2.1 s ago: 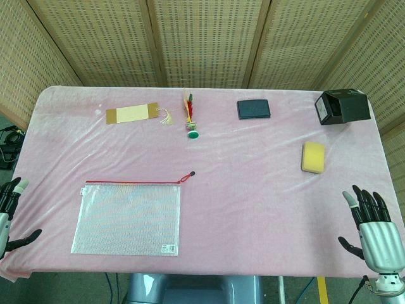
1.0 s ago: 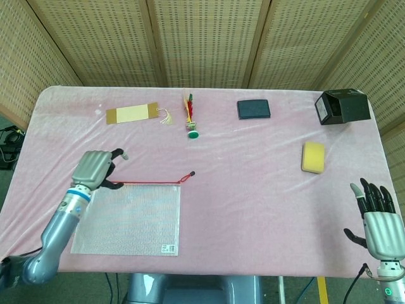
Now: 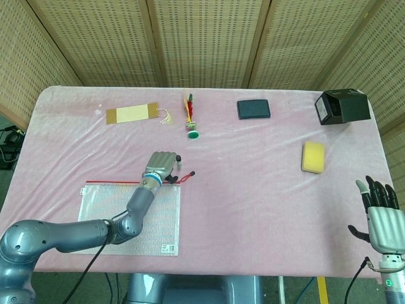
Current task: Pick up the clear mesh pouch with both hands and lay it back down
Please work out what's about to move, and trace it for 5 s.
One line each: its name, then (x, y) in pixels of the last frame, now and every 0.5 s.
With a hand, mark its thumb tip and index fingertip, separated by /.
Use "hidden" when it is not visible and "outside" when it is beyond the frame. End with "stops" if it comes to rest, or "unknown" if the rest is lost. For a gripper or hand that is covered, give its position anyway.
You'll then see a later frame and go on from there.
clear mesh pouch with red zipper: (129, 219) (129, 219) (129, 219) (129, 219) (129, 219) (132, 215) (156, 204) (171, 198) (176, 197) (181, 196) (182, 195)
left robot hand: (177, 177)/(180, 169) (184, 180)/(186, 173) (186, 181)/(188, 175) (186, 181)/(187, 176) (186, 178)/(188, 175) (187, 170)/(188, 167) (200, 163)/(201, 160) (211, 161)/(213, 158) (218, 160)/(220, 157) stops
right robot hand: (349, 226)/(357, 181) (349, 226)/(358, 181) (350, 225)/(359, 180) (351, 225)/(359, 180) (351, 225)/(359, 180) (335, 227)/(343, 181) (290, 210)/(290, 171) (251, 199)/(249, 169) (224, 191)/(224, 168) (215, 184)/(219, 167) (215, 174)/(217, 170)

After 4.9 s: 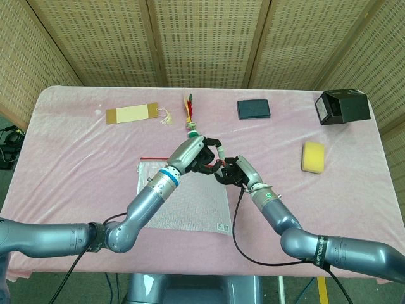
clear mesh pouch with red zipper: (182, 196) (180, 194) (187, 192) (205, 193) (212, 186) (216, 172) (225, 159) (230, 154) (232, 154) (241, 164) (243, 171)
left robot hand: (220, 162)/(222, 159) (211, 159)/(213, 156) (203, 156)/(204, 153) (200, 157)/(201, 154) (192, 154)/(193, 151) (170, 147)/(171, 144) (151, 142)/(152, 138) (145, 141)/(146, 138) (145, 142)/(147, 139) (141, 145)/(133, 109) (98, 158)/(85, 110)
right robot hand: (215, 174)/(218, 171) (213, 171)/(216, 168) (212, 167)/(215, 164) (215, 161)/(216, 157) (222, 153)/(223, 149) (236, 141)/(240, 135) (256, 129)/(262, 123) (266, 125)/(273, 119) (269, 125)/(276, 119) (267, 141)/(287, 105) (297, 173)/(309, 126)

